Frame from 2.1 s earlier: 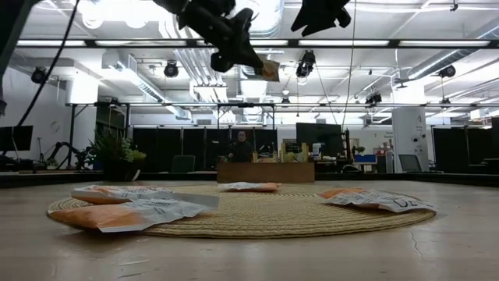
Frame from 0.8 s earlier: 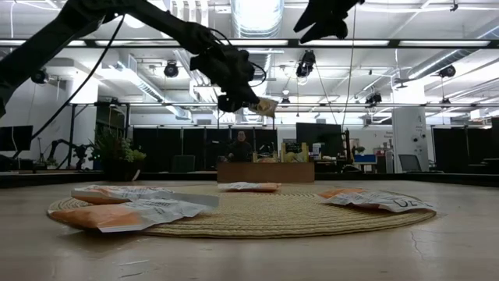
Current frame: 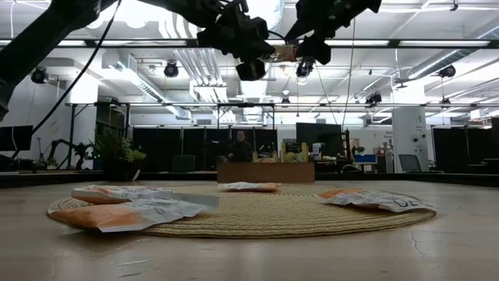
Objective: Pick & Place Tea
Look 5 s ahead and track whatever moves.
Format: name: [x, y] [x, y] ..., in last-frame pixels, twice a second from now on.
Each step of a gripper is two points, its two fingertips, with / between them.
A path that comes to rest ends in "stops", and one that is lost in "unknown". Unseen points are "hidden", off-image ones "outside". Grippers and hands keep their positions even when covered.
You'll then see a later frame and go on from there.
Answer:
orange and black tea packet: [279, 53] [281, 51] [283, 46] [284, 38] [284, 26] [284, 14] [284, 7] [284, 7] [284, 8] [284, 12] [274, 39]
robot's left gripper: [270, 51]/[270, 51] [271, 47]/[271, 47] [271, 51]/[271, 48] [270, 56]/[267, 38] [265, 35]/[263, 19] [268, 21]/[269, 7] [276, 16]/[277, 2] [279, 12]/[280, 0] [280, 6]/[280, 6] [277, 13]/[277, 13] [269, 39]/[269, 39]
robot's right gripper: [285, 40]/[288, 56] [283, 45]/[284, 54] [283, 50]/[283, 51] [292, 39]/[293, 40] [298, 27]/[299, 28] [290, 14]/[290, 14] [288, 8]/[288, 8] [288, 8]/[288, 9] [288, 9]/[288, 10] [287, 1]/[290, 11] [293, 5]/[296, 20]

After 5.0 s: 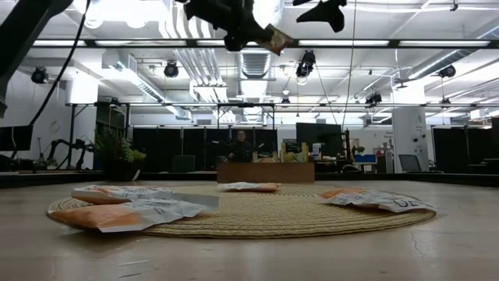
orange and black tea packet: [274, 39] [271, 79] [269, 103] [266, 124] [264, 144] [260, 153] stops
robot's left gripper: [269, 39]/[269, 39] [265, 80]/[265, 80] [265, 113]/[265, 113] [260, 143]/[260, 143] [260, 145]/[260, 145] [258, 151]/[259, 151] [258, 152]/[260, 152] [260, 148]/[261, 147] [257, 133]/[259, 132] [230, 143]/[232, 142] [237, 148]/[239, 146]
robot's right gripper: [293, 5]/[296, 20] [302, 4]/[306, 18] [305, 4]/[309, 17] [306, 6]/[310, 19] [306, 7]/[311, 20] [306, 7]/[311, 20] [306, 7]/[311, 20] [306, 8]/[311, 21] [307, 9]/[311, 22] stops

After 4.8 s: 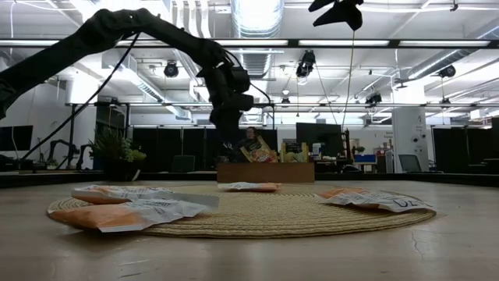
robot's left gripper: [235, 145]/[236, 143] [246, 145]/[248, 144] [251, 135]/[253, 132] [253, 146]/[255, 144] [255, 145]/[255, 145] [258, 138]/[258, 138] [257, 140]/[257, 140] [257, 143]/[257, 142] [256, 140]/[258, 139] [242, 140]/[244, 139] [234, 144]/[234, 144]
robot's right gripper: [309, 12]/[313, 24] [308, 12]/[313, 24] [309, 14]/[313, 26] [309, 22]/[313, 33] [309, 21]/[313, 33] [309, 21]/[313, 33] [309, 21]/[313, 33] [309, 21]/[313, 33] [309, 21]/[313, 33] [309, 22]/[313, 34] [309, 26]/[314, 38]

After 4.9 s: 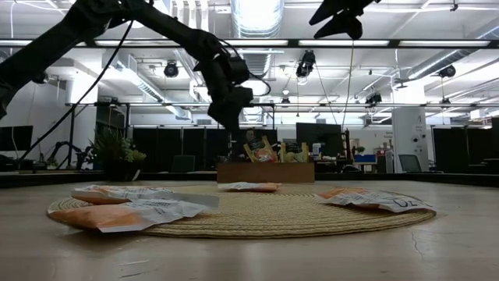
robot's left gripper: [237, 139]/[237, 138] [234, 144]/[234, 144] [237, 149]/[237, 149] [246, 145]/[246, 145] [251, 139]/[251, 139] [259, 118]/[259, 118] [253, 119]/[253, 119] [260, 115]/[260, 115] [258, 122]/[258, 122] [265, 121]/[265, 121] [266, 136]/[266, 136]
robot's right gripper: [309, 25]/[314, 37] [310, 34]/[315, 45] [310, 33]/[314, 44] [310, 32]/[314, 43] [309, 32]/[314, 43] [308, 34]/[313, 45] [305, 47]/[311, 55] [305, 61]/[310, 67] stops

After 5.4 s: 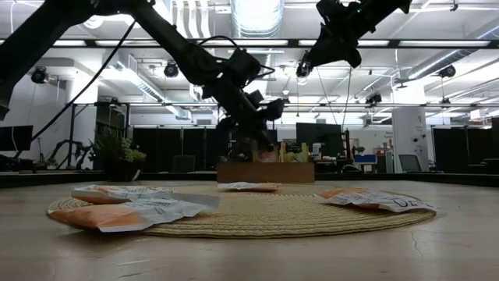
robot's left gripper: [271, 141]/[271, 141] [274, 128]/[274, 128] [276, 121]/[276, 121] [268, 140]/[268, 140] [264, 158]/[264, 158] [265, 159]/[265, 159] [272, 141]/[272, 141] [267, 156]/[267, 156] [267, 161]/[267, 161] [268, 161]/[268, 161] [272, 146]/[272, 146]

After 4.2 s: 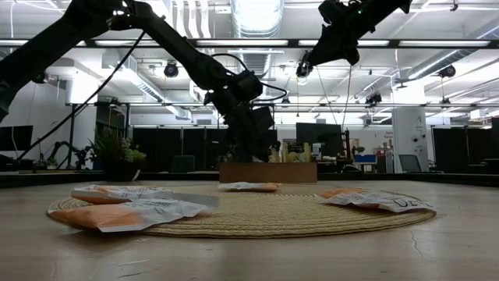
robot's left gripper: [267, 161]/[267, 161] [271, 155]/[271, 155] [270, 136]/[270, 136] [259, 102]/[259, 102] [226, 70]/[226, 69] [212, 60]/[214, 48] [209, 48]/[207, 30] [144, 52]/[146, 25] [127, 86]/[137, 71] [99, 135]/[110, 129] [93, 166]/[104, 164]
robot's right gripper: [307, 62]/[309, 65] [307, 62]/[309, 64] [307, 61]/[309, 65] [306, 60]/[310, 65] [305, 59]/[310, 66] [304, 58]/[310, 67] [308, 48]/[313, 61] [312, 33]/[313, 49] [307, 32]/[309, 47] stops

